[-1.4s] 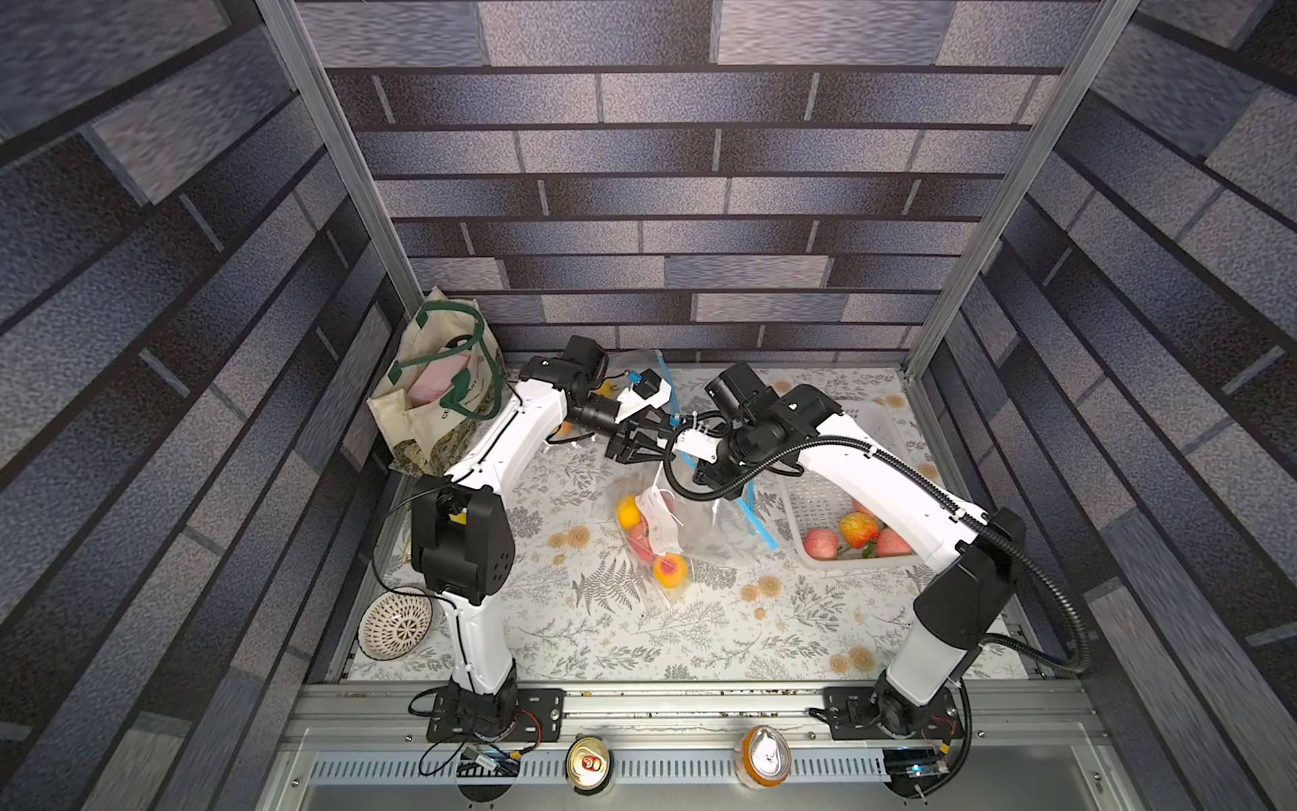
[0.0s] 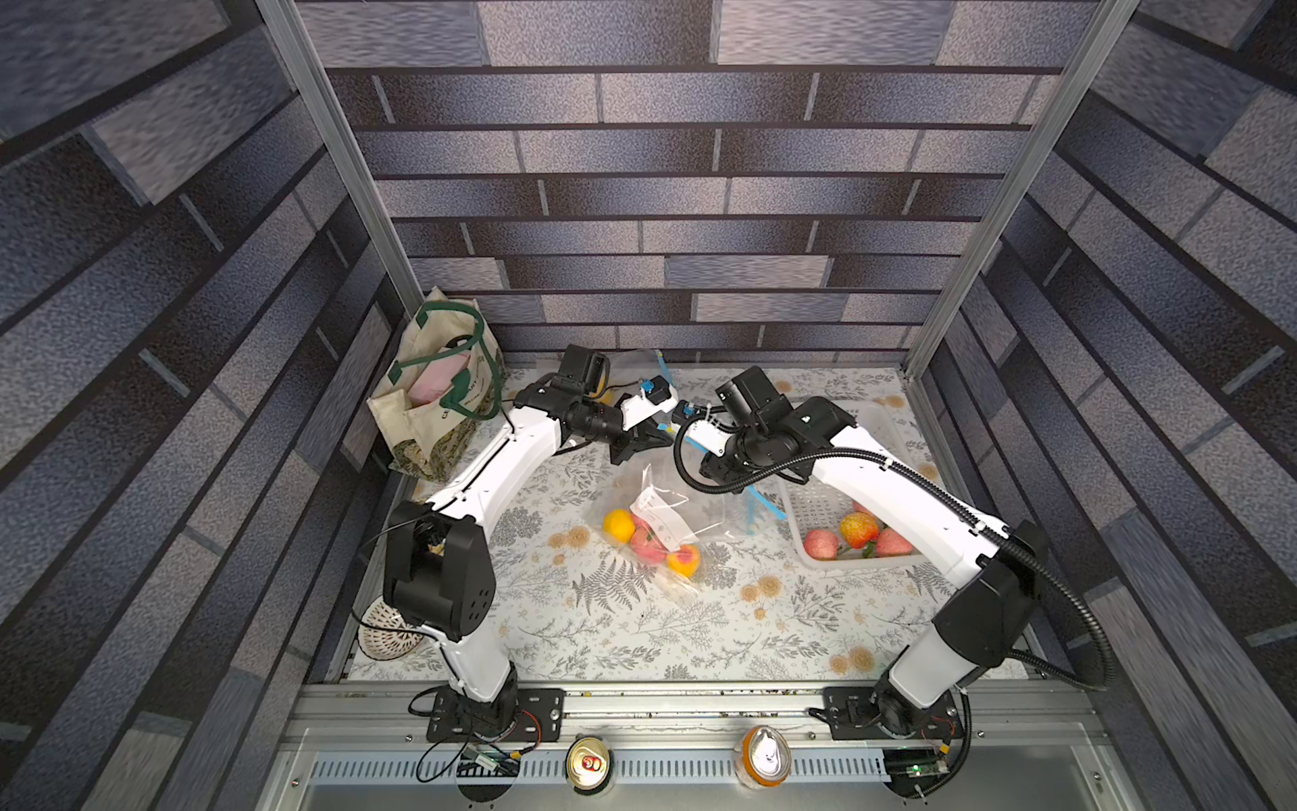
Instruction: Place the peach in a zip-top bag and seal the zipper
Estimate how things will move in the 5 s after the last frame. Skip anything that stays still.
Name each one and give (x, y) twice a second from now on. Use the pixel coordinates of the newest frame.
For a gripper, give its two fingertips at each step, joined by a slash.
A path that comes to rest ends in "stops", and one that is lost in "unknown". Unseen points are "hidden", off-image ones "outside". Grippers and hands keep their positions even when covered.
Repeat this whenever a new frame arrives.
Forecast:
clear zip-top bag filled with fruit: (657, 515) (625, 481) (594, 447) (571, 421) (574, 430) stops
robot's left gripper: (673, 443)/(673, 443) (596, 404)/(596, 405) (564, 373)/(564, 373) (602, 349)/(603, 355) (567, 282)/(602, 313) (576, 267)/(617, 276) (561, 290)/(609, 292) (518, 264)/(576, 265) (545, 280)/(602, 288) (467, 318)/(540, 330) (543, 443)/(598, 452)
robot's right gripper: (702, 473)/(709, 460) (708, 449)/(727, 425) (708, 449)/(727, 426) (707, 455)/(727, 432) (704, 464)/(722, 442) (714, 451)/(738, 432) (742, 430)/(773, 419) (752, 428)/(782, 421) (739, 445)/(768, 440) (728, 414)/(757, 408) (723, 497)/(750, 500)

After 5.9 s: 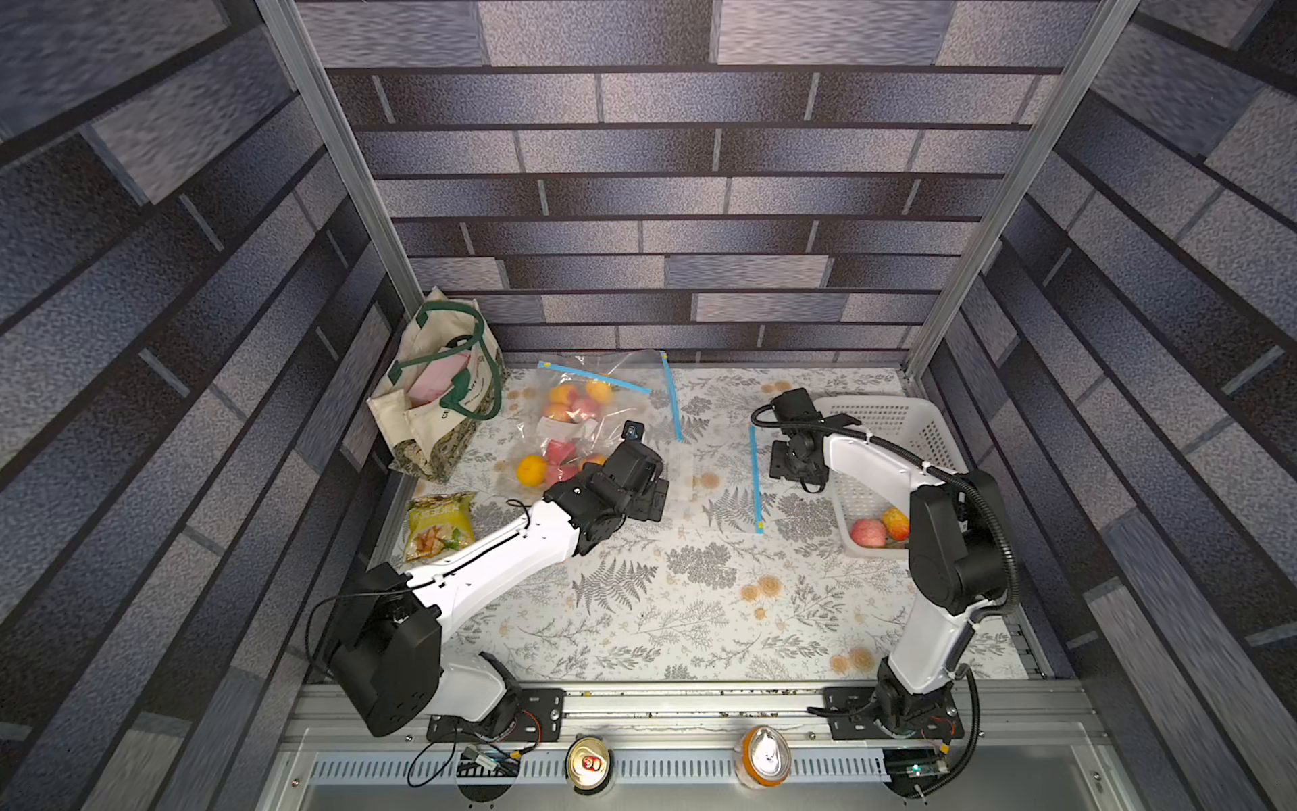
clear zip-top bag with blue zipper and yellow slider: (713, 483) (713, 483) (711, 483) (711, 484) (709, 485) (701, 486) (686, 493) stops
robot's left gripper: (605, 477)/(655, 488) (603, 496)/(651, 505) (606, 494)/(656, 502) (655, 480)/(701, 476) (654, 485)/(701, 483) (649, 489)/(696, 487) (678, 476)/(711, 469) (688, 477)/(708, 473) (690, 474)/(713, 472) (692, 457)/(709, 456) (692, 460)/(709, 461)
robot's right gripper: (778, 469)/(804, 473) (751, 484)/(767, 488) (753, 490)/(754, 490) (736, 489)/(741, 491) (748, 506)/(758, 511) (739, 501)/(739, 501) (704, 501)/(704, 502) (702, 508)/(702, 508) stops

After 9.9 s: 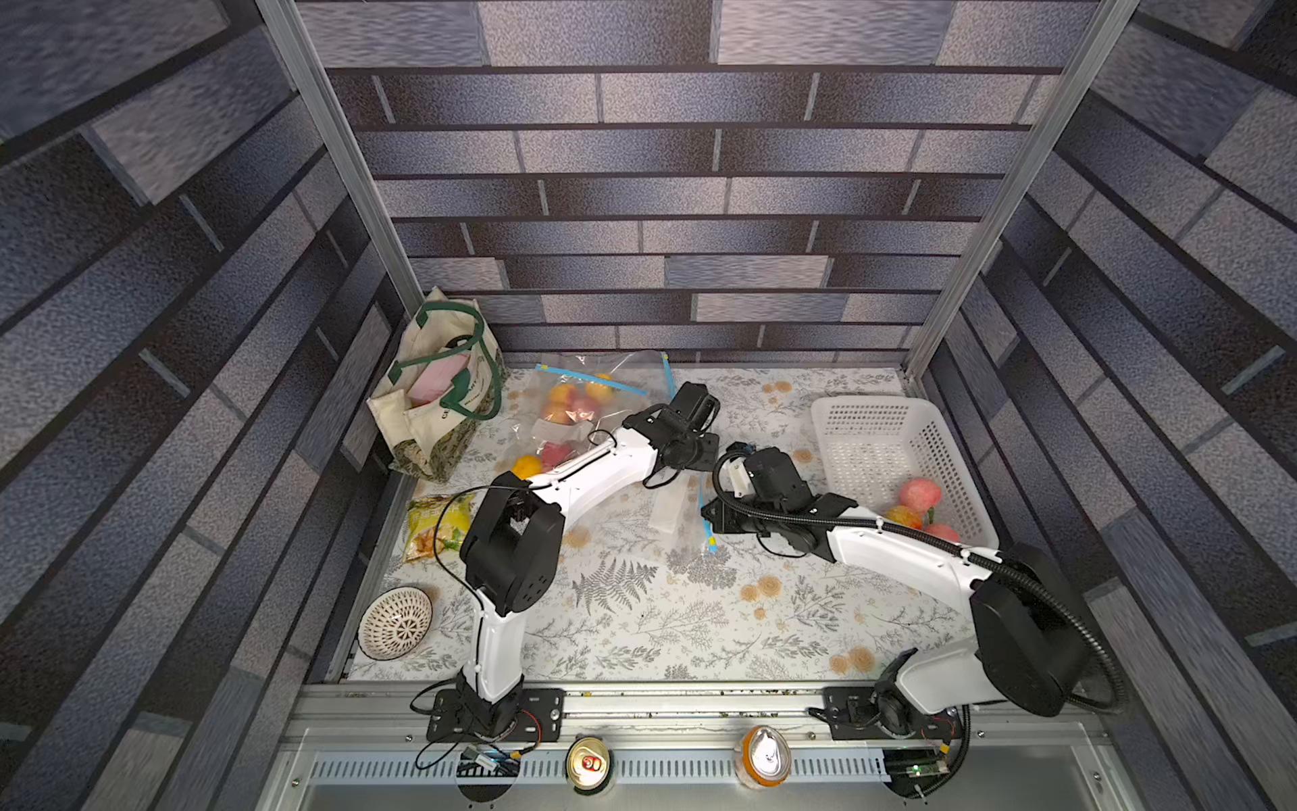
clear zip-top bag with blue zipper and yellow slider: (683, 495) (683, 495) (683, 495) (683, 496) (679, 499) (682, 501) (686, 503) (688, 506) (700, 520) (692, 520) (689, 516)
robot's left gripper: (699, 453)/(709, 454) (699, 455)/(707, 456) (697, 462)/(705, 463) (696, 484)/(700, 485) (701, 471)/(701, 471) (711, 478)/(711, 478) (714, 480)/(715, 480) (714, 476)/(714, 476) (682, 478)/(683, 479) (695, 477)/(695, 477) (703, 475)/(704, 475)
robot's right gripper: (702, 512)/(702, 512) (702, 512)/(702, 512) (701, 511)/(702, 511) (702, 510)/(703, 510) (716, 507)/(733, 508) (731, 469)/(751, 482) (720, 454)/(738, 466) (721, 468)/(723, 469) (735, 493)/(735, 493) (723, 475)/(736, 479) (799, 455)/(825, 468)

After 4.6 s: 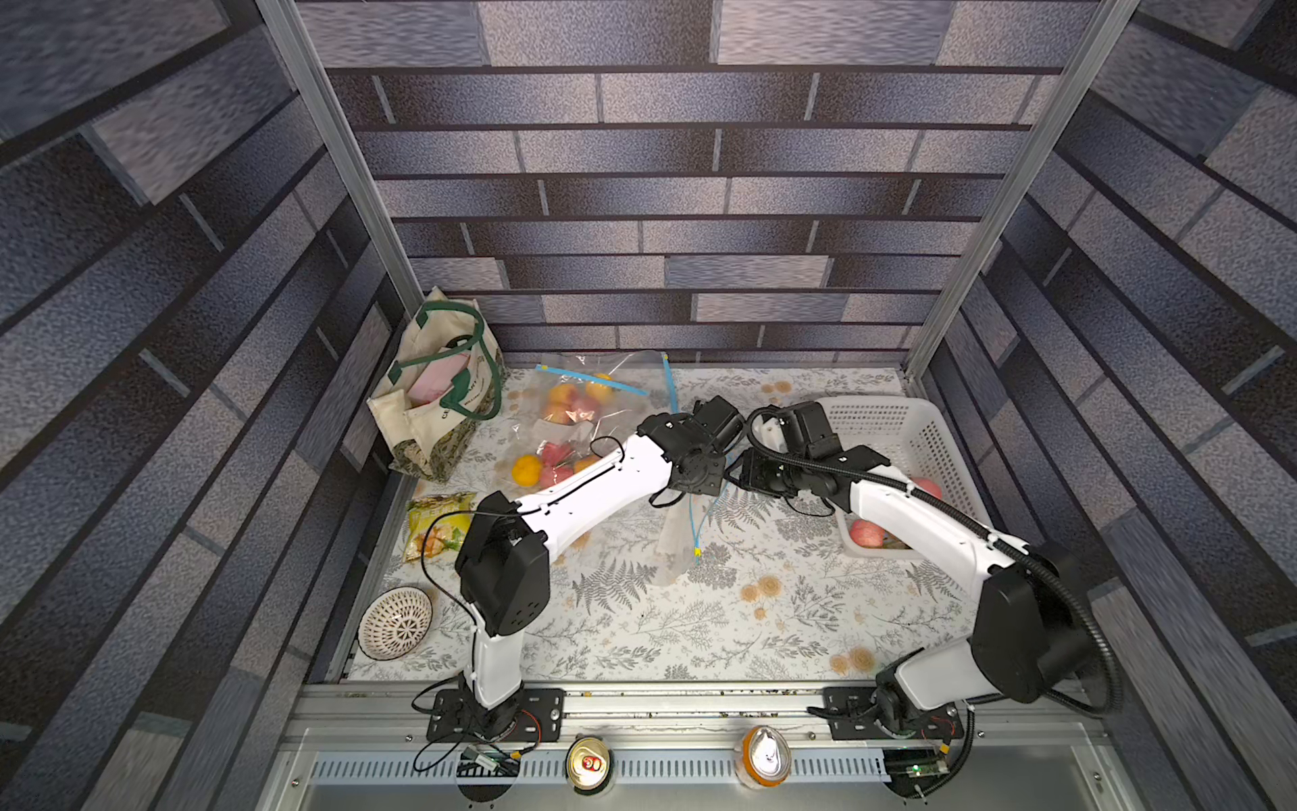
yellow-orange peach: hidden (902, 523) (900, 523) (898, 521) (861, 492) (825, 464) (783, 451) (736, 448) (721, 446) (719, 478) (713, 491)
robot's right gripper: (724, 474)/(739, 478) (838, 452)/(867, 470) (892, 505)/(935, 528) (882, 509)/(922, 533) (888, 511)/(916, 530) (856, 462)/(881, 478) (744, 445)/(762, 458) (723, 438)/(735, 457) (714, 433)/(725, 454) (717, 474)/(733, 493) (703, 480)/(732, 492)

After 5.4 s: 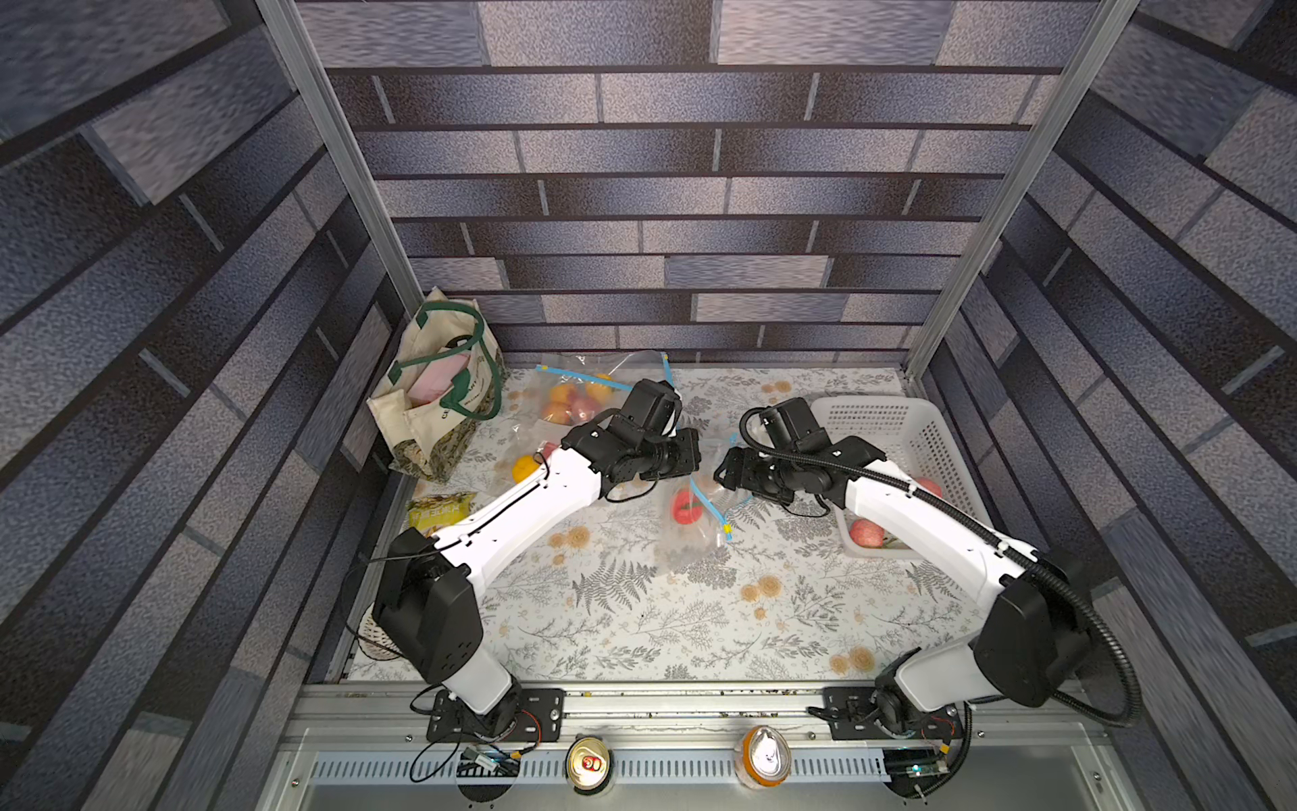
pink peach: (867, 533) (867, 533) (867, 533) (868, 534) (871, 535) (874, 534) (888, 536) (885, 539) (882, 539) (890, 505) (767, 460)
robot's left gripper: (699, 459)/(700, 459) (696, 462)/(697, 462) (723, 470)/(724, 469) stops
robot's right gripper: (715, 477)/(749, 487) (736, 470)/(768, 479) (864, 452)/(901, 476) (856, 501)/(897, 528) (856, 522)/(891, 543) (861, 524)/(893, 540) (870, 504)/(902, 518) (876, 511)/(920, 529) (866, 530)/(903, 548) (875, 496)/(906, 512) (746, 442)/(773, 451)

